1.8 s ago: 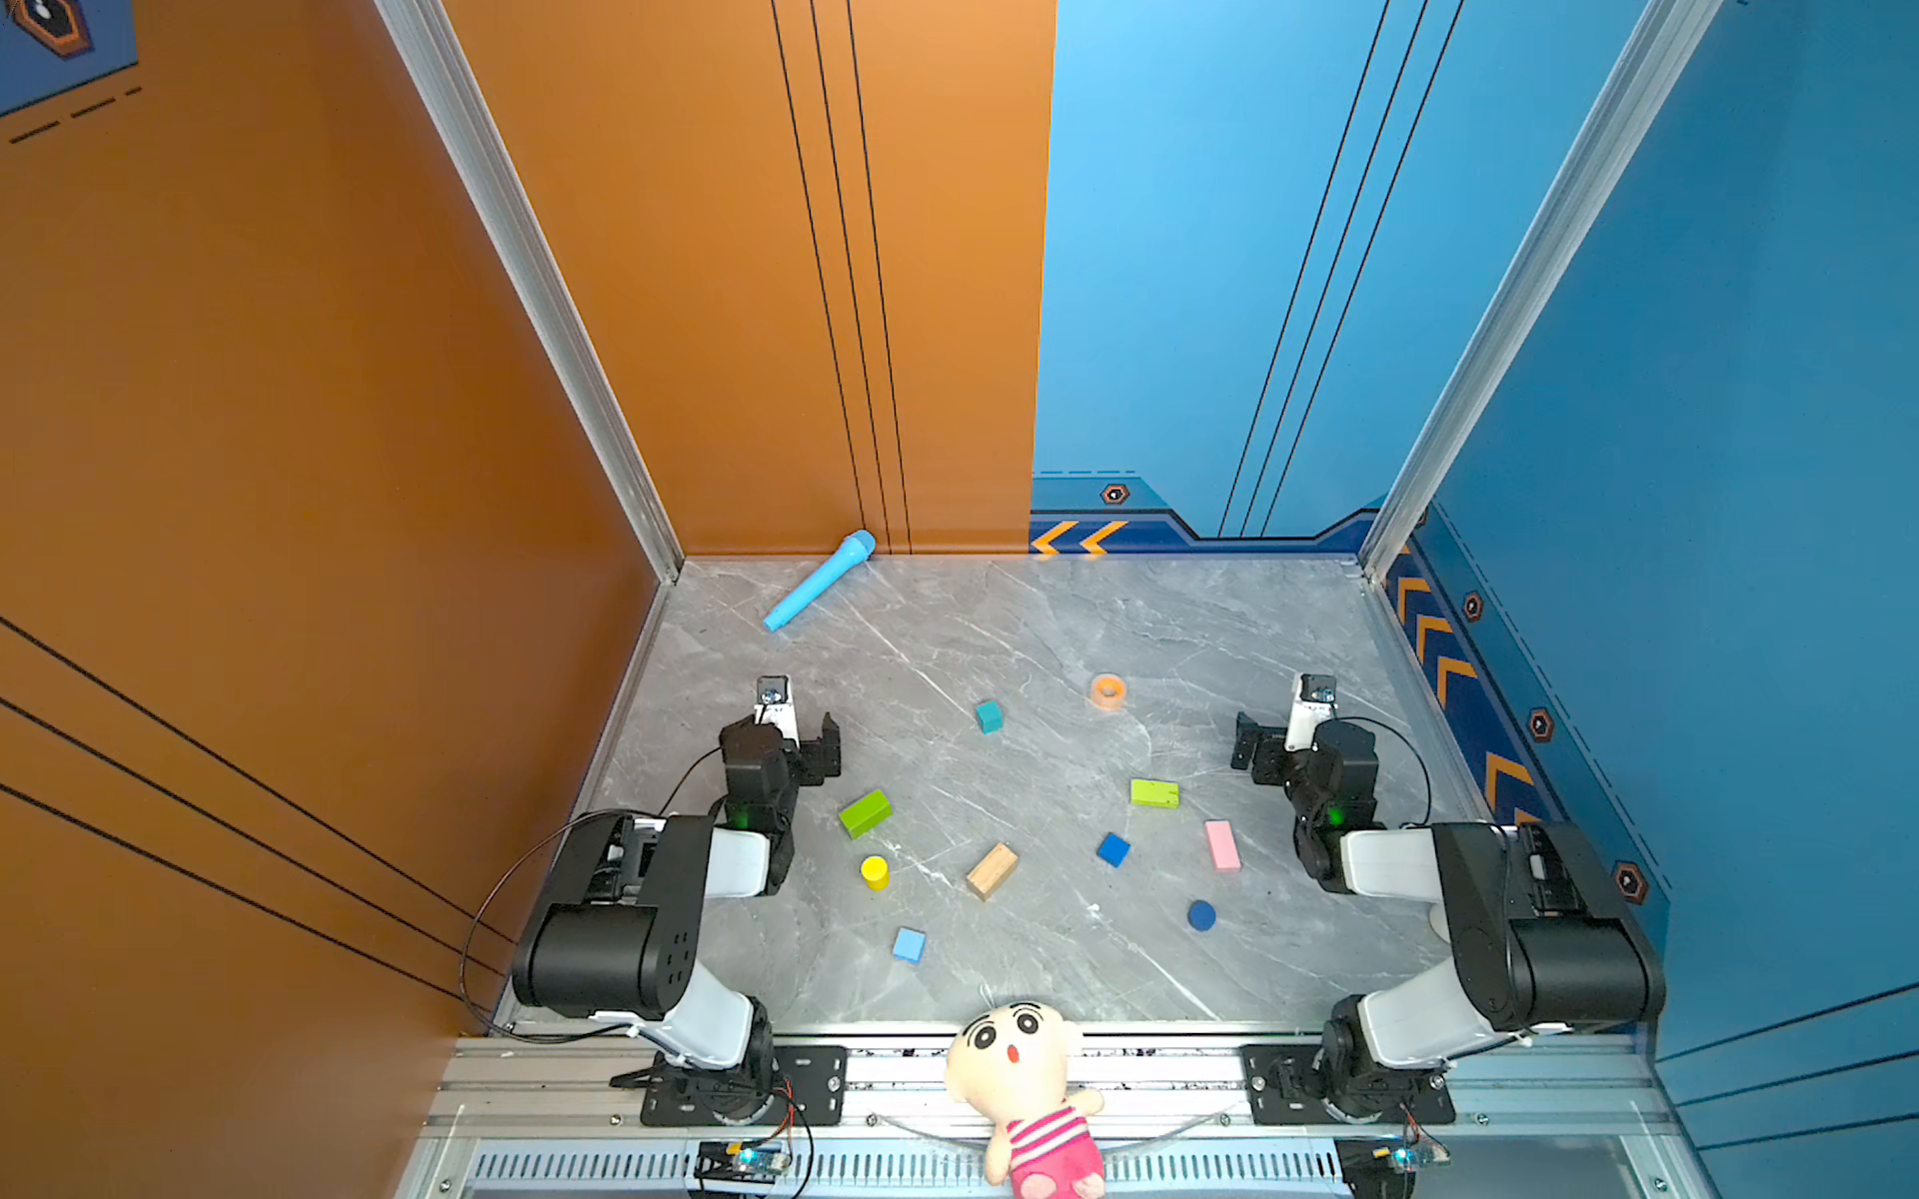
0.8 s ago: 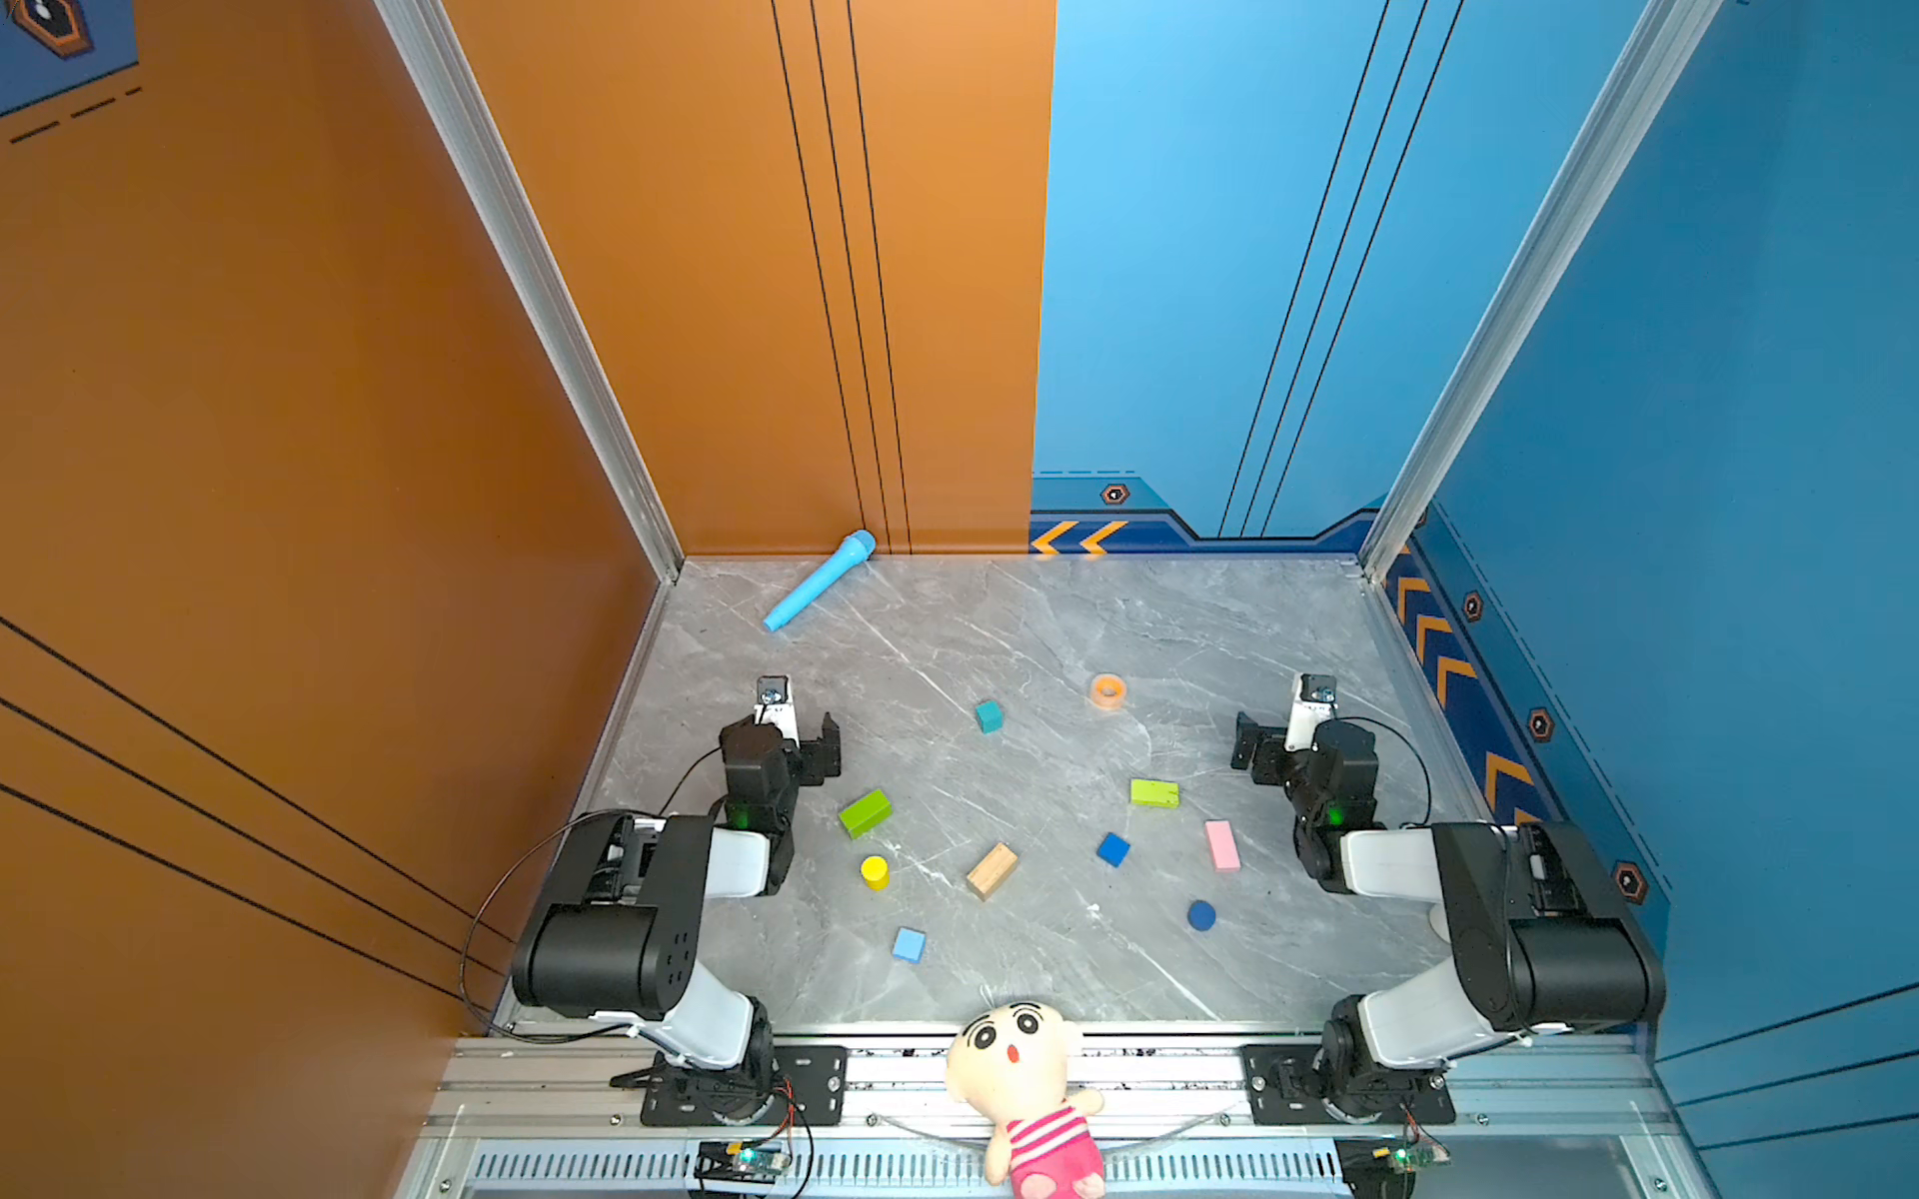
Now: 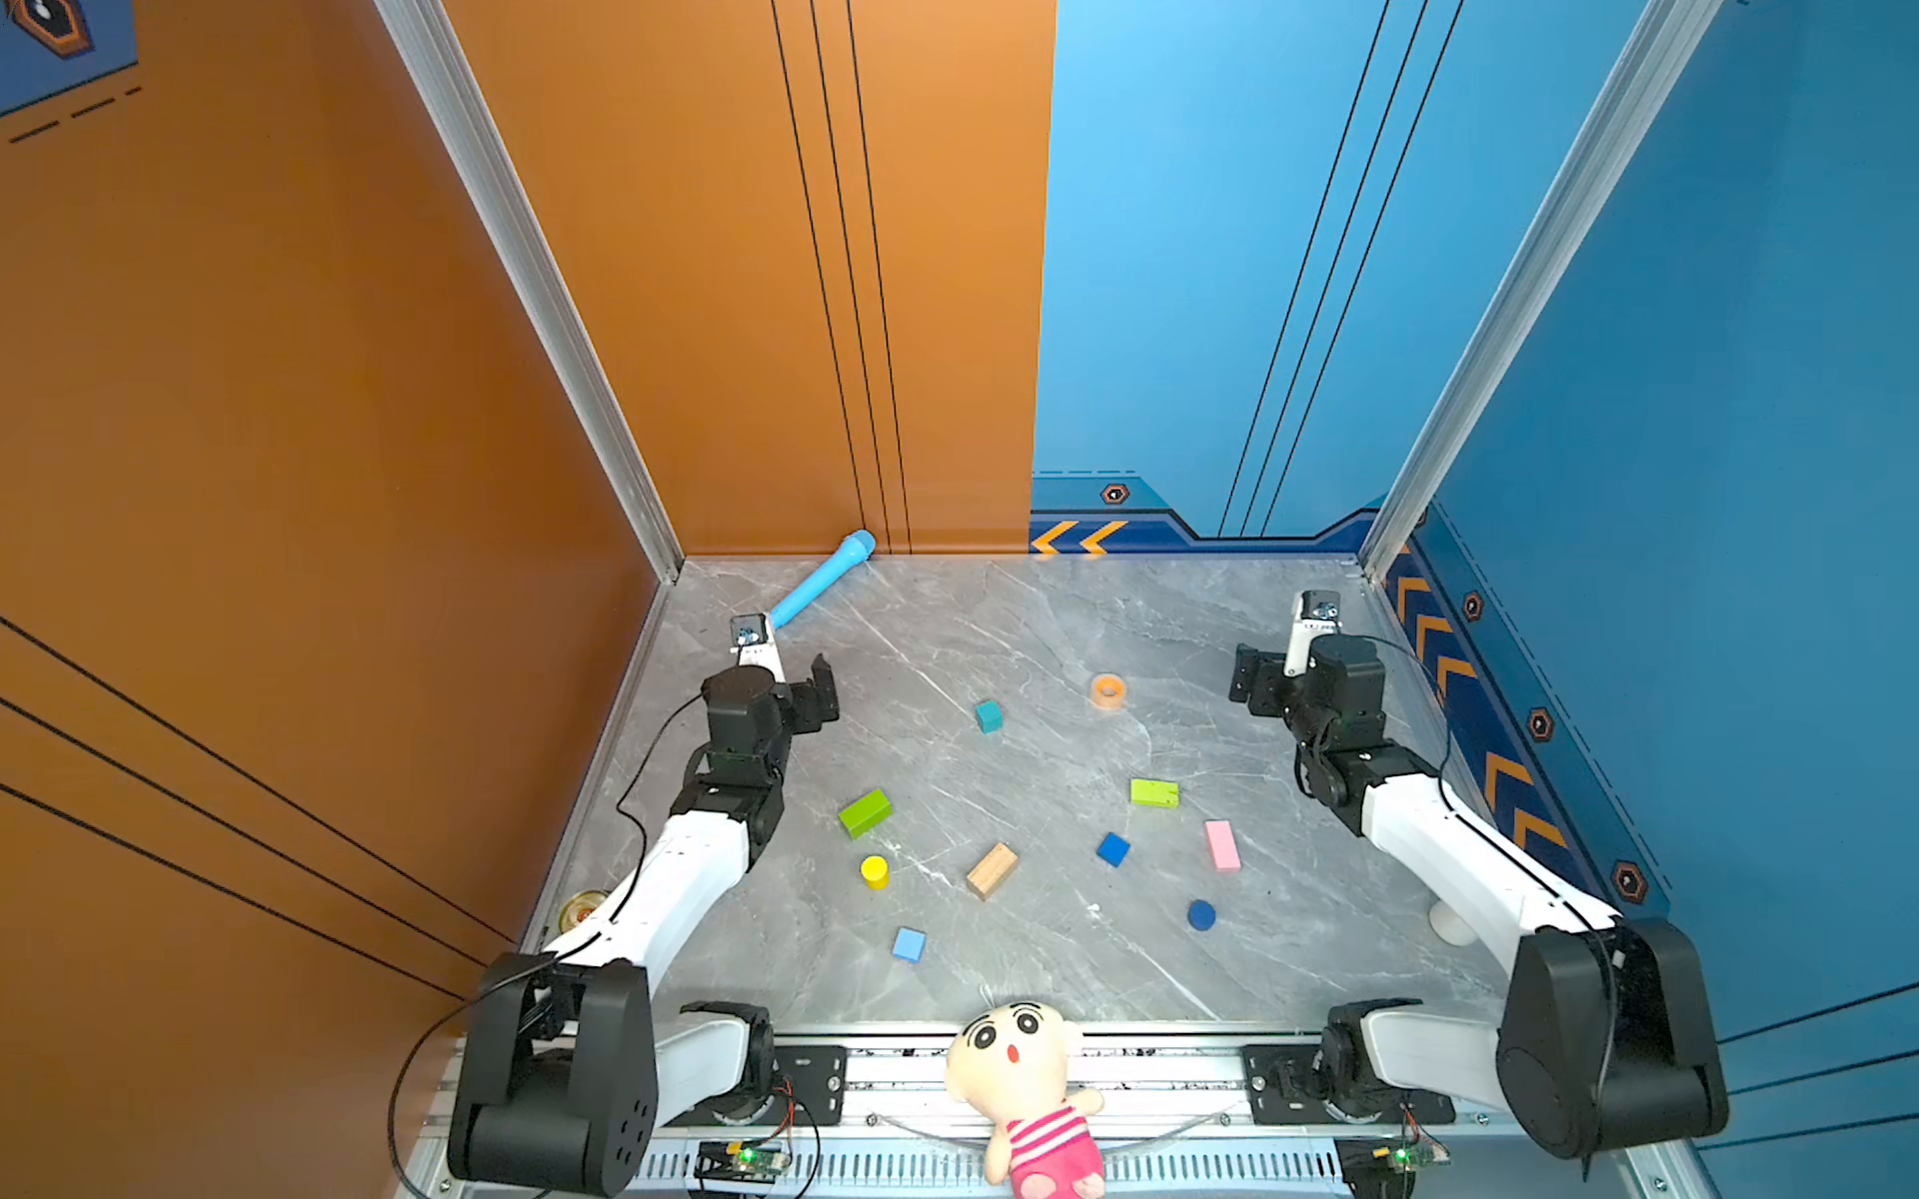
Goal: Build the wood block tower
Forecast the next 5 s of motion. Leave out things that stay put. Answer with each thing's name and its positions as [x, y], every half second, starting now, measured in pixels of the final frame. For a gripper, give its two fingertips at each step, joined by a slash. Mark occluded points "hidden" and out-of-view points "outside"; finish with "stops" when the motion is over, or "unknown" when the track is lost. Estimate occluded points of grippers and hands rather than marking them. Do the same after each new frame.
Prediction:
robot's left gripper: [746, 670]/[821, 661] [794, 696]/[859, 688] [748, 735]/[814, 709] [683, 777]/[748, 735] [668, 785]/[733, 740] [666, 789]/[729, 744] [666, 793]/[729, 748] [667, 792]/[727, 749] [682, 791]/[736, 753] [725, 781]/[776, 749] [767, 758]/[820, 733]
robot's right gripper: [1240, 651]/[1312, 656] [1075, 690]/[1136, 659] [936, 774]/[989, 726] [866, 818]/[922, 765] [839, 828]/[897, 779] [838, 827]/[897, 781] [846, 822]/[889, 790] [862, 806]/[899, 783] [927, 799]/[966, 782] [986, 774]/[1026, 765] [1016, 745]/[1057, 742]

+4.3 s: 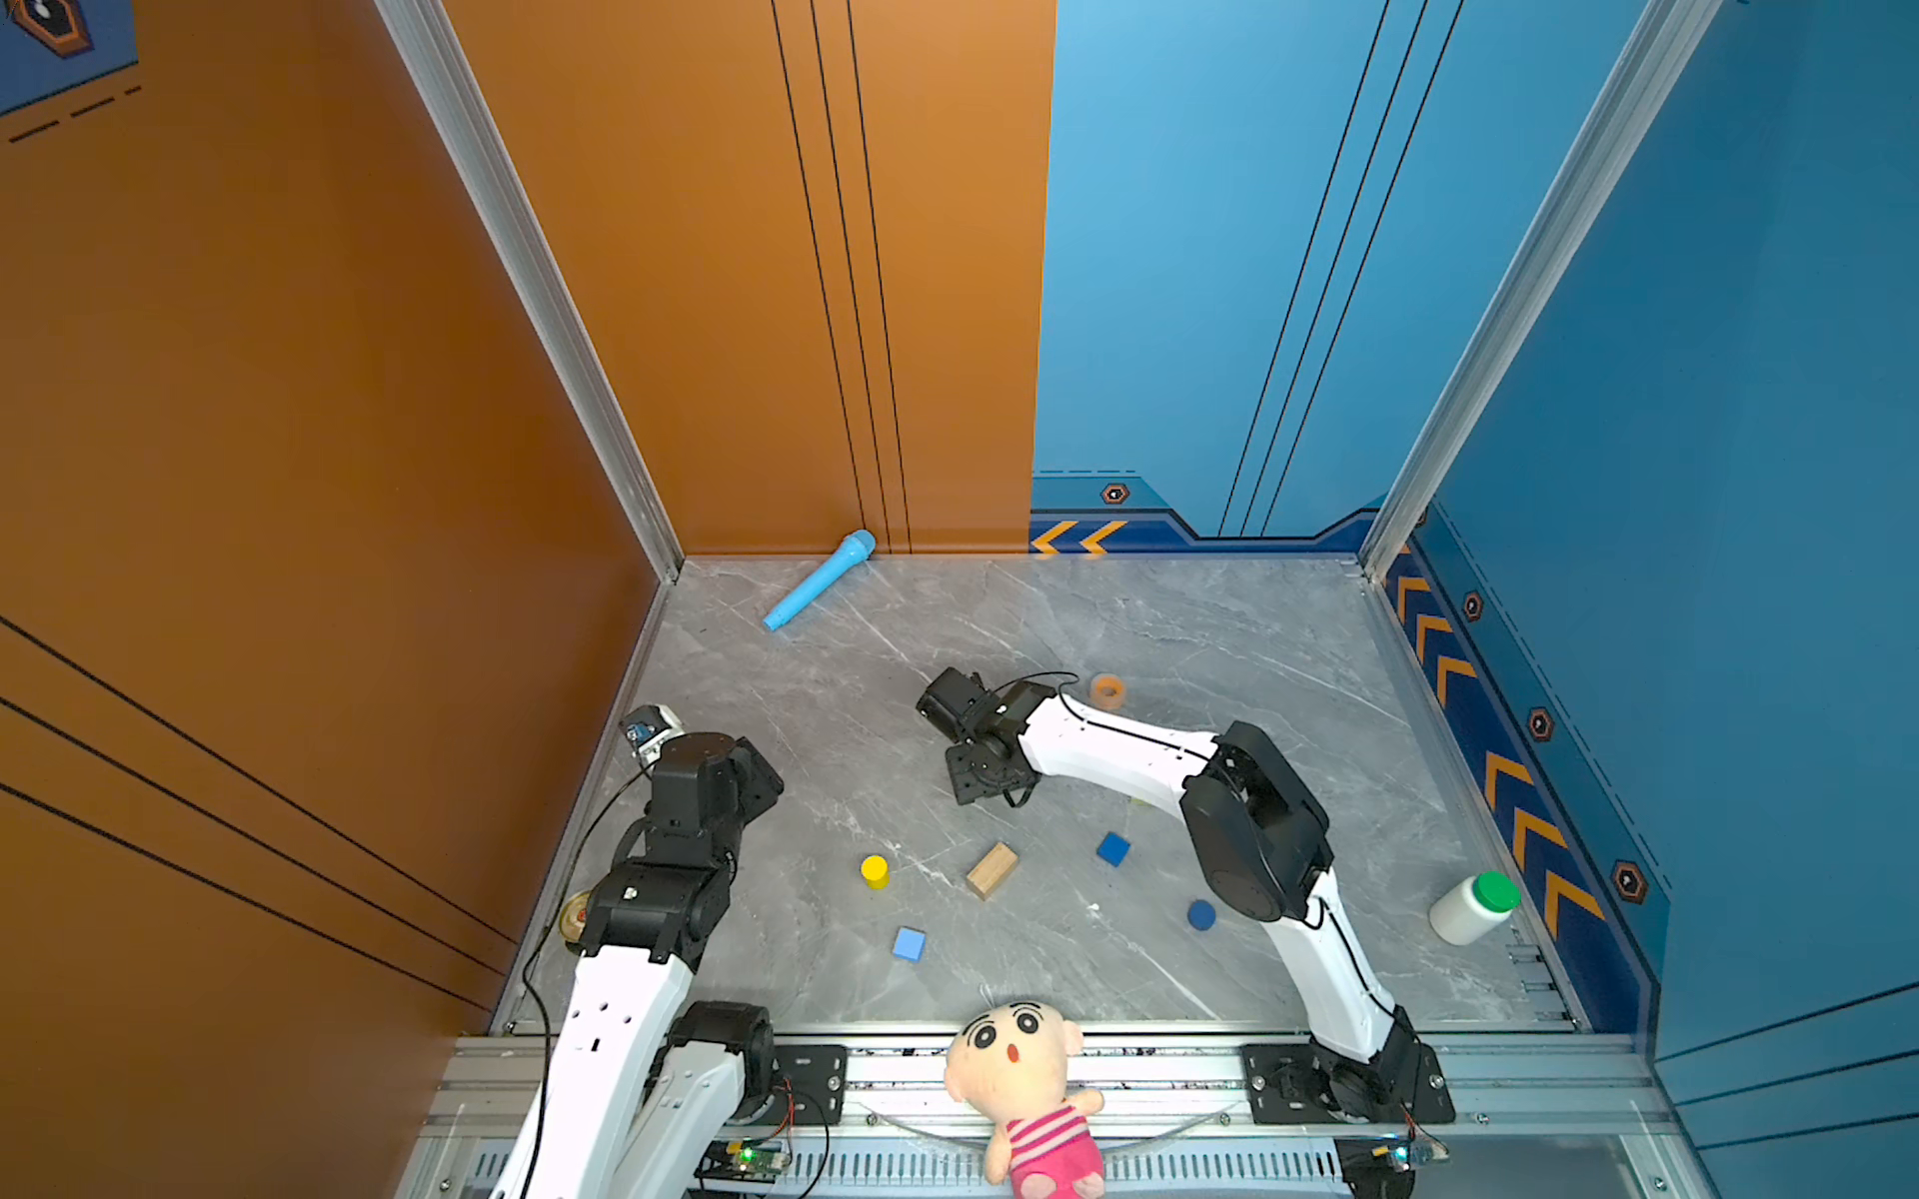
teal cube: hidden hidden [983, 715] [958, 723] [926, 728] stops
robot's left gripper: [700, 785]/[751, 749] [756, 763]/[808, 736] stops
robot's right gripper: [968, 784]/[1008, 772] [1000, 759]/[1040, 753] [1022, 716]/[1062, 714] [973, 711]/[1012, 709] [949, 725]/[989, 722] [988, 722]/[1028, 721] [988, 724]/[1033, 723] [989, 735]/[1043, 734] stops

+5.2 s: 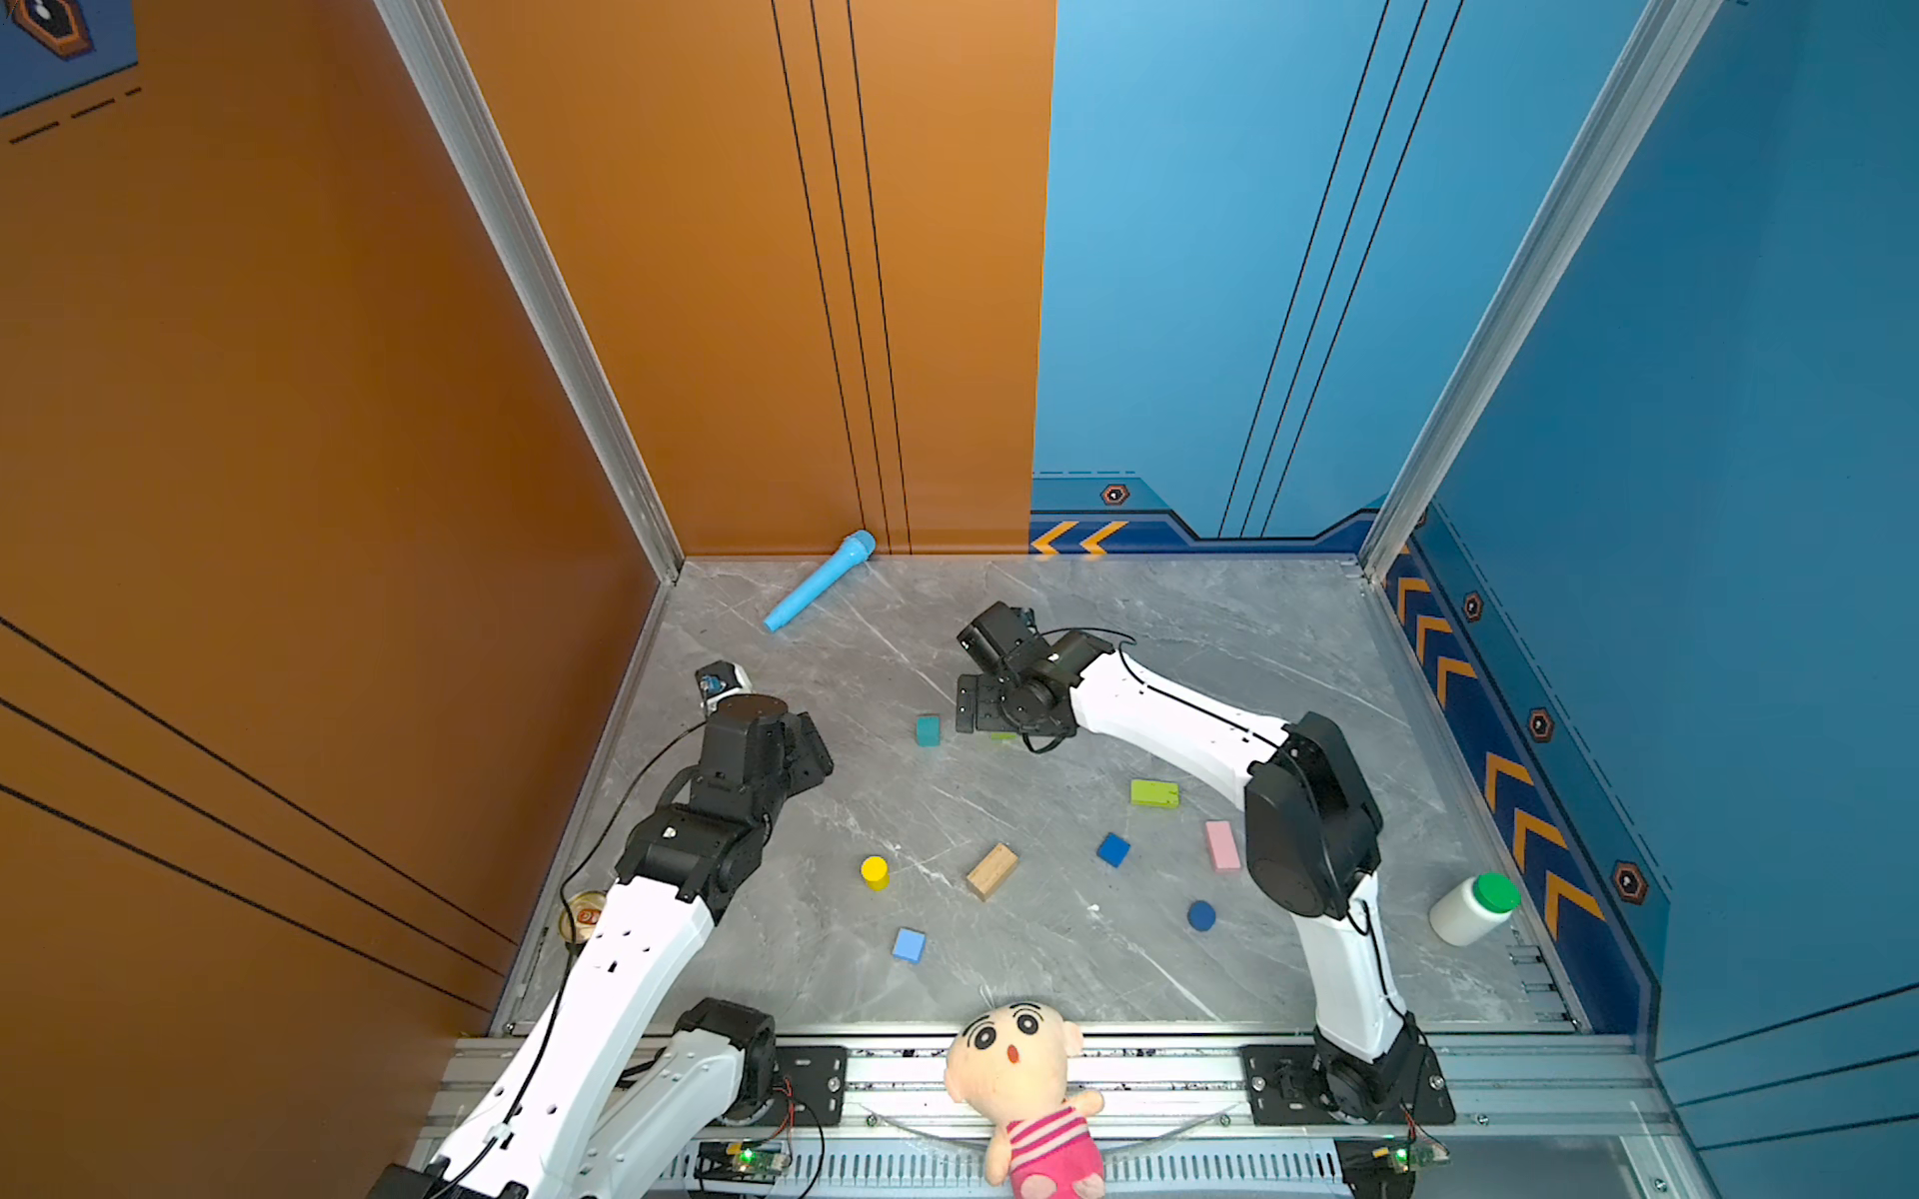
robot's right gripper: [969, 713]/[1041, 716] [967, 814]/[1033, 781] [968, 890]/[1027, 839] [965, 897]/[1022, 846] [968, 894]/[1019, 849] [976, 892]/[1014, 858] [995, 848]/[1036, 828] [998, 791]/[1042, 784] [999, 782]/[1042, 779] [995, 763]/[1037, 764] [990, 751]/[1034, 753]

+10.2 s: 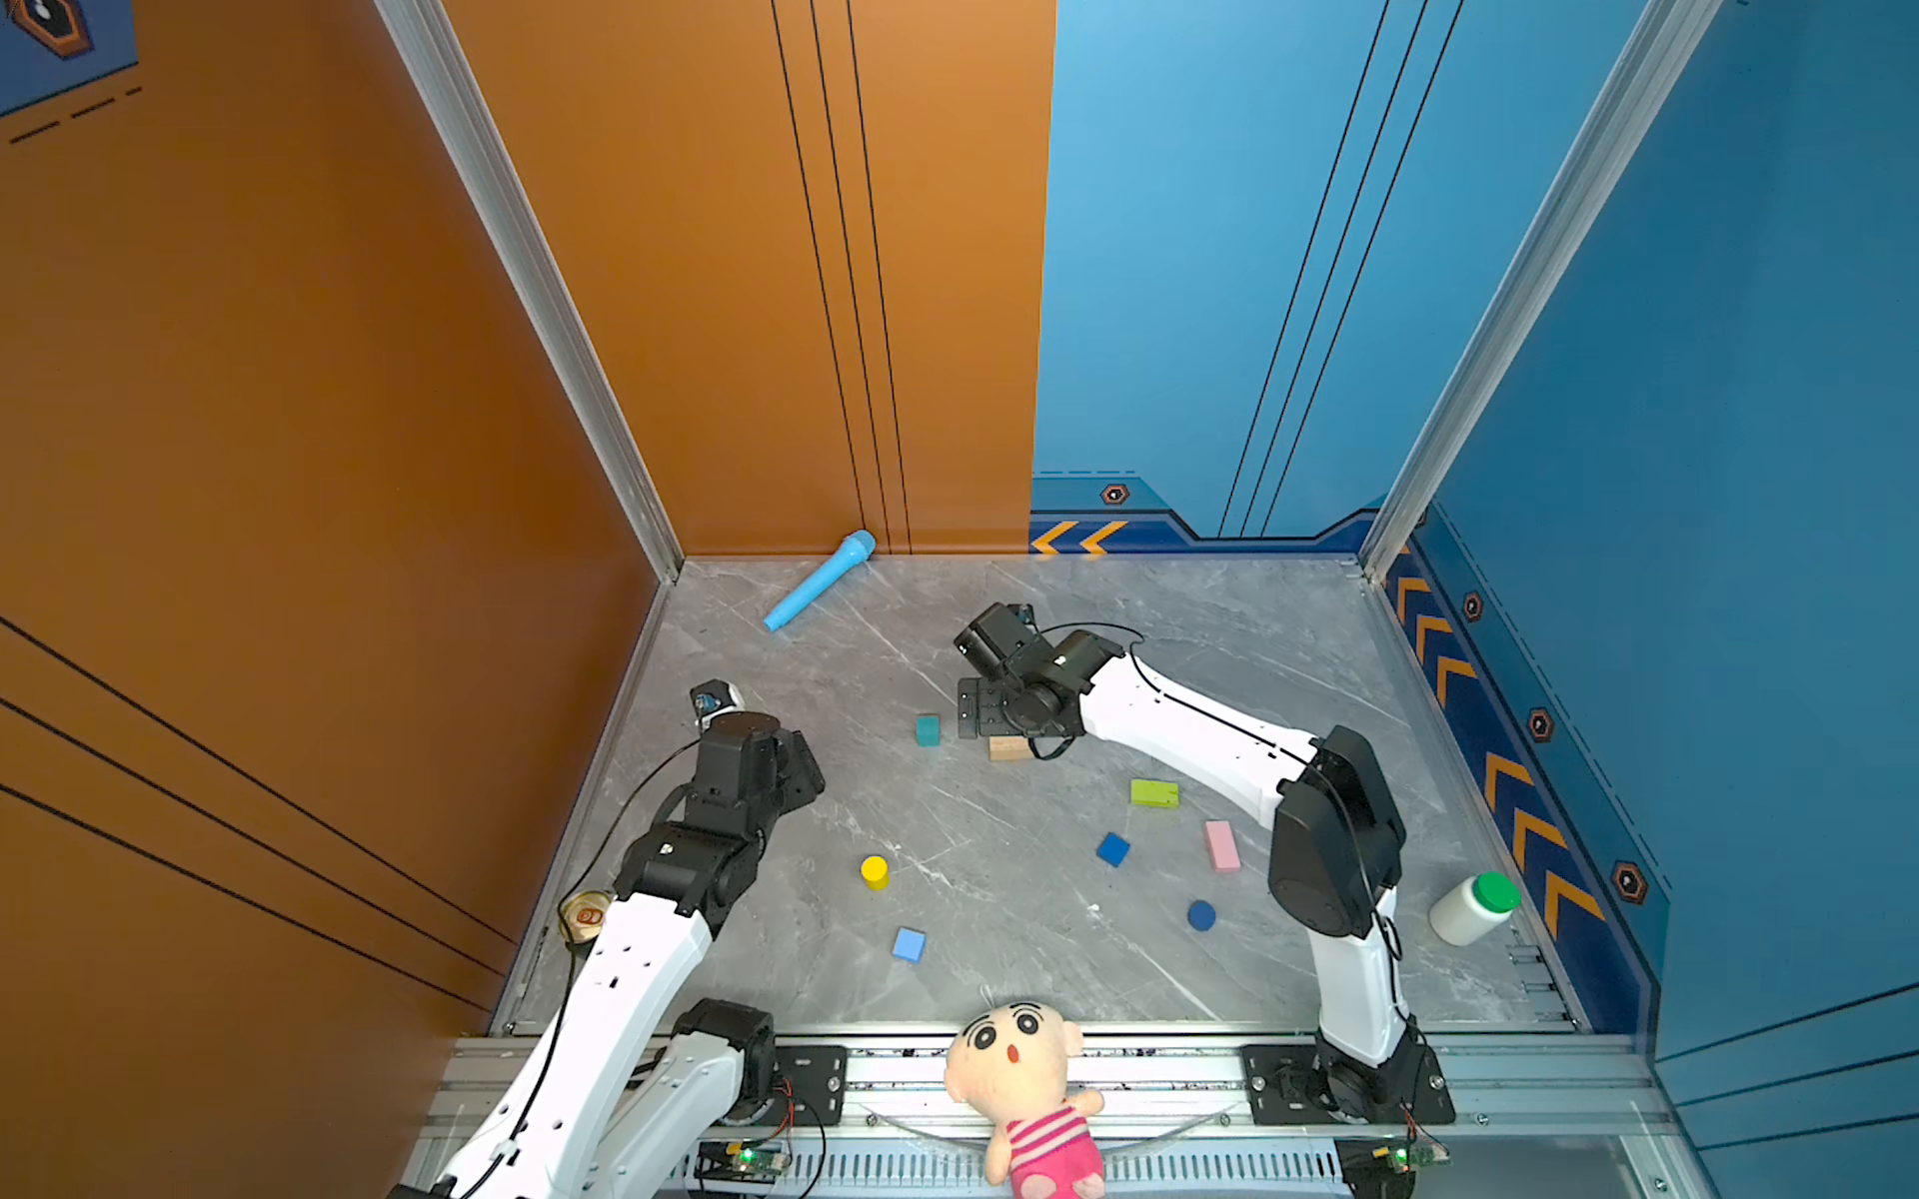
robot's left gripper: [746, 769]/[802, 745] [777, 772]/[832, 753] [805, 775]/[861, 763] [767, 783]/[826, 766] [755, 790]/[814, 771] [753, 795]/[812, 777] [751, 796]/[810, 777] [753, 797]/[811, 778] [757, 795]/[815, 777] [771, 759]/[827, 741] [770, 749]/[824, 729]
robot's right gripper: [972, 714]/[1047, 713] [1013, 745]/[1086, 734] [989, 820]/[1047, 792] [913, 939]/[956, 883] [899, 968]/[935, 907] [905, 967]/[932, 920] [910, 956]/[927, 926] [928, 930]/[942, 910] [940, 883]/[957, 866] [960, 756]/[981, 749] [984, 729]/[1005, 727]

